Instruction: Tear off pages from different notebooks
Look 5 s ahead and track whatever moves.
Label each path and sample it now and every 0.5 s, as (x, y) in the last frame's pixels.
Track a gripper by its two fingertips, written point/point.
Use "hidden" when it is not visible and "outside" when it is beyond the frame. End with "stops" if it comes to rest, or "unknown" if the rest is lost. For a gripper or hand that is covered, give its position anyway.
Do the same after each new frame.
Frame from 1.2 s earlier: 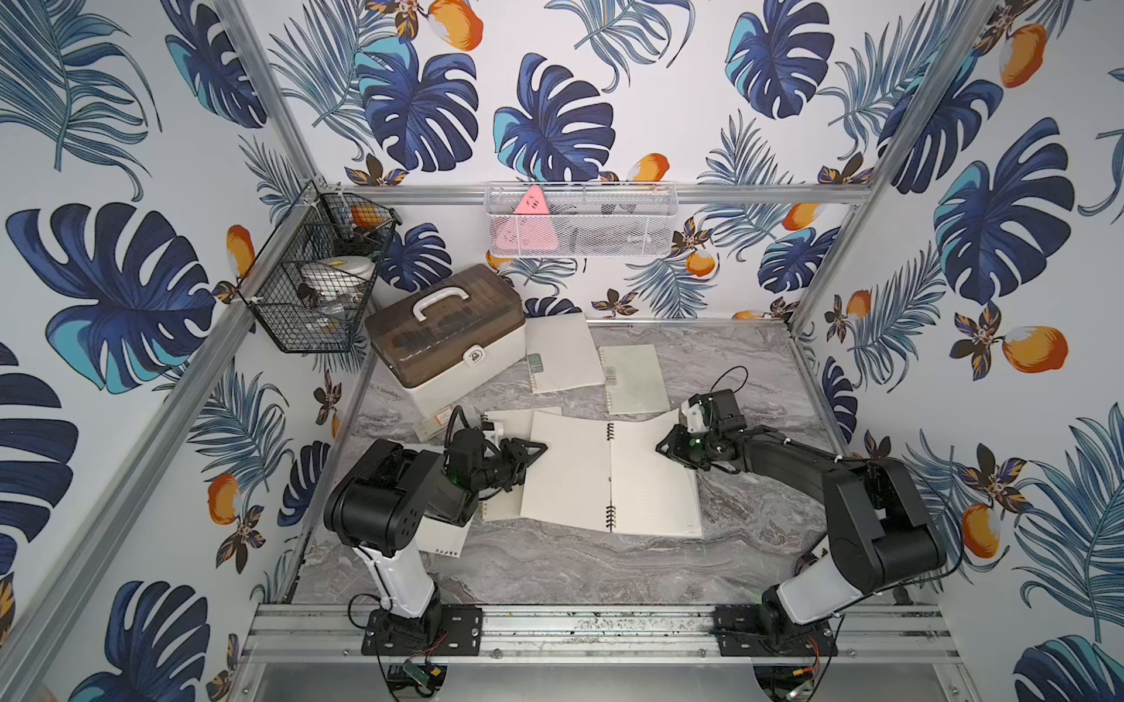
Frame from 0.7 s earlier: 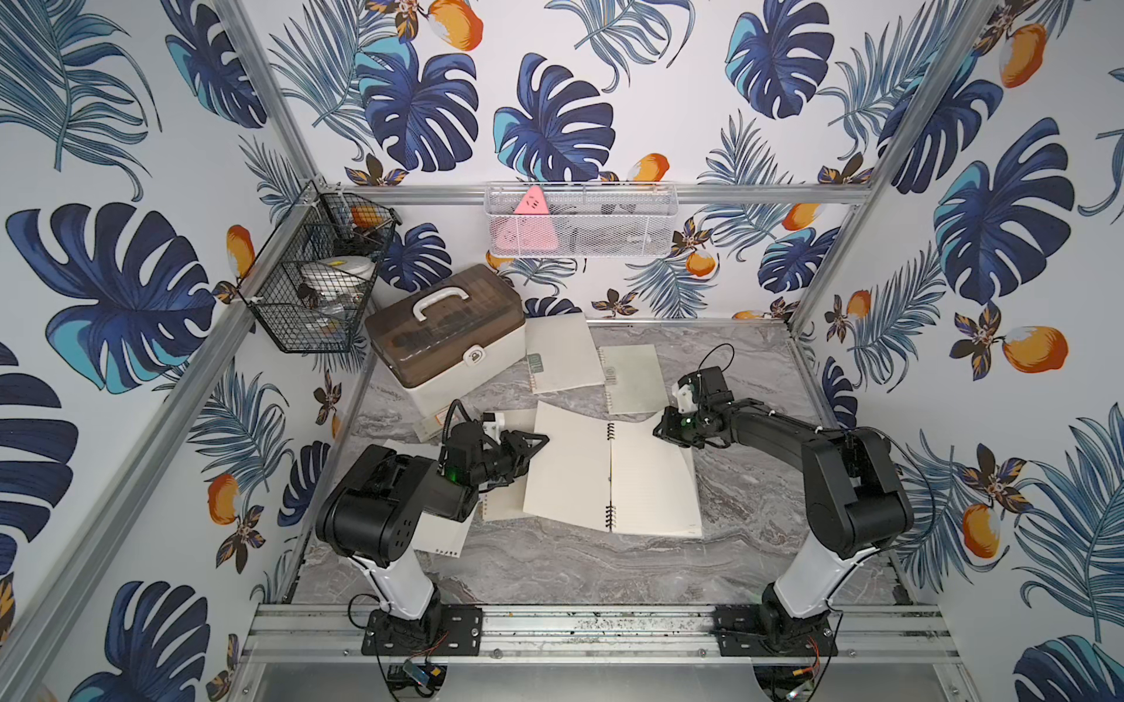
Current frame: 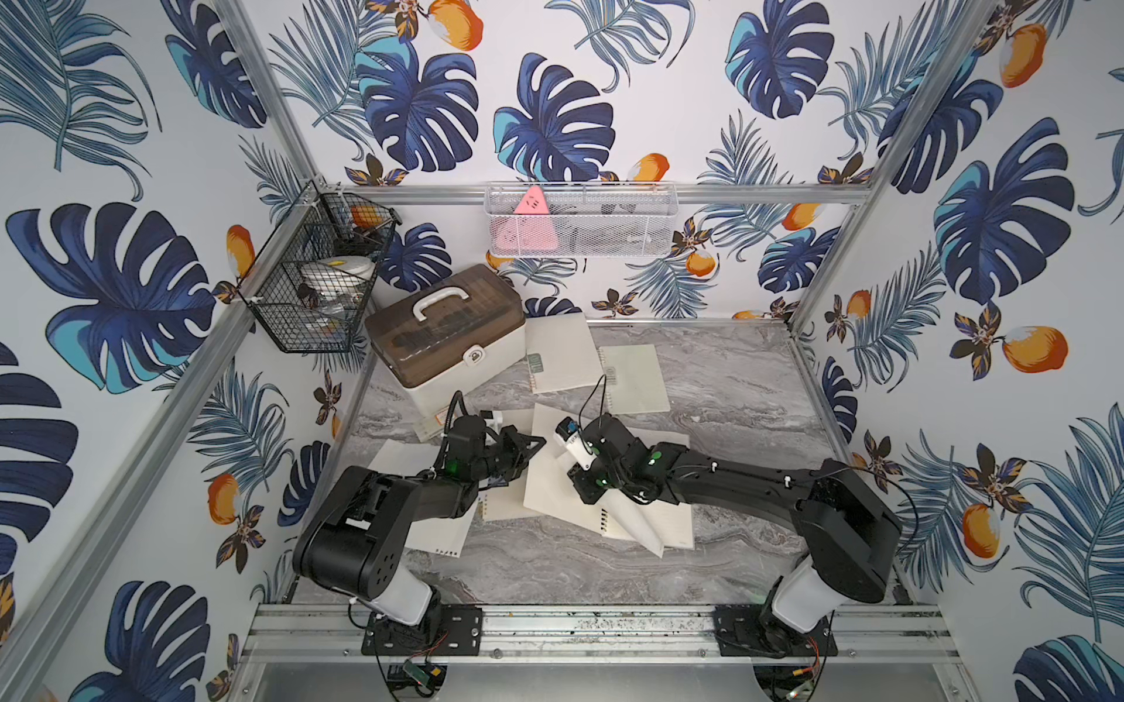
large cream spiral notebook: (608, 477) (604, 477) (603, 474) (629, 466) (691, 476) stops
white notebook page: (618, 497) (605, 507) (604, 510) (684, 464) (752, 460) (739, 407) (647, 423) (552, 411) (462, 435) (431, 470) (437, 469)
robot's left gripper: (545, 442)/(545, 441) (529, 449)/(529, 448) (525, 452)/(526, 450) (589, 426)/(593, 422) (689, 446)/(726, 438) (628, 422)/(657, 417) (588, 412)/(607, 430) (573, 408)/(575, 408) (398, 454)/(399, 448) (364, 466)/(378, 422) (405, 477)/(426, 436)
robot's right gripper: (571, 473)/(571, 473) (560, 522)/(560, 521) (597, 504)/(597, 504) (702, 415)/(703, 415) (766, 418)/(766, 418) (727, 386)/(728, 387) (638, 394)/(638, 394) (634, 387)/(640, 388) (660, 404)/(693, 411) (704, 407)/(740, 424) (701, 403)/(736, 421)

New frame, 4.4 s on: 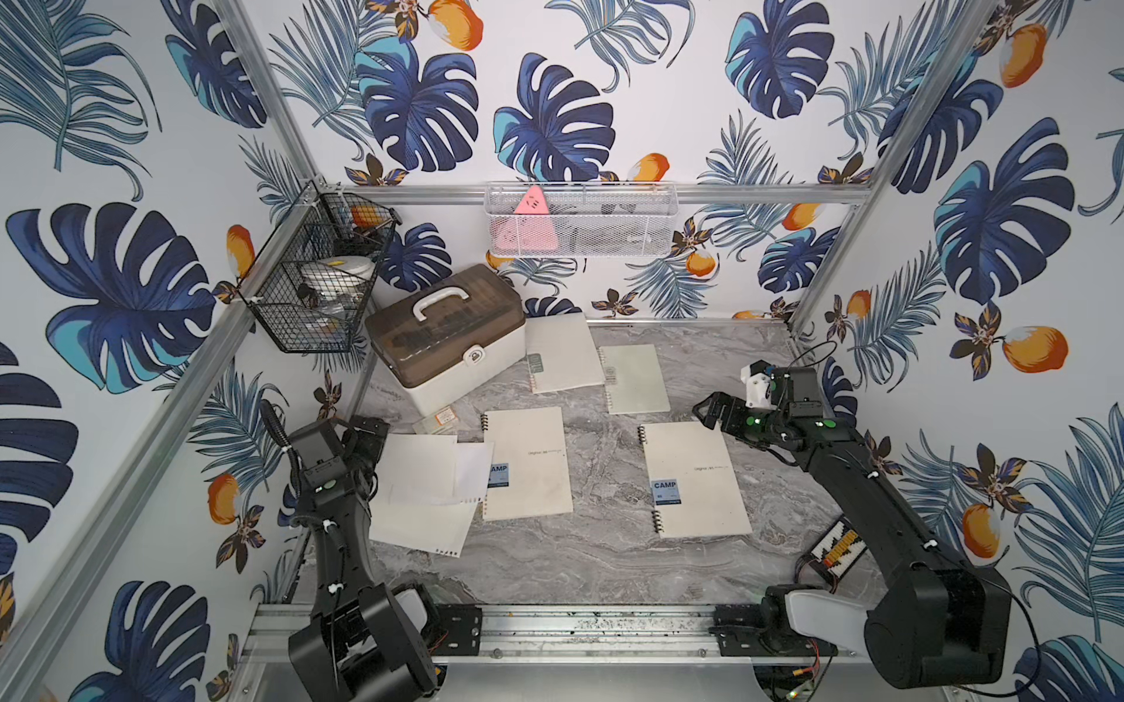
robot's left gripper: (368, 462)/(380, 420) (401, 476)/(422, 435) (412, 488)/(430, 445) (429, 467)/(452, 427) (416, 427)/(443, 388) (410, 446)/(446, 419) (439, 442)/(479, 439) (453, 422)/(493, 425) stops
robot's right gripper: (695, 409)/(730, 425) (704, 404)/(740, 421) (695, 404)/(727, 420) (690, 404)/(719, 421) (691, 404)/(720, 420) (708, 421)/(747, 432) (712, 424)/(752, 429) (711, 424)/(751, 426) (701, 414)/(740, 415) stops

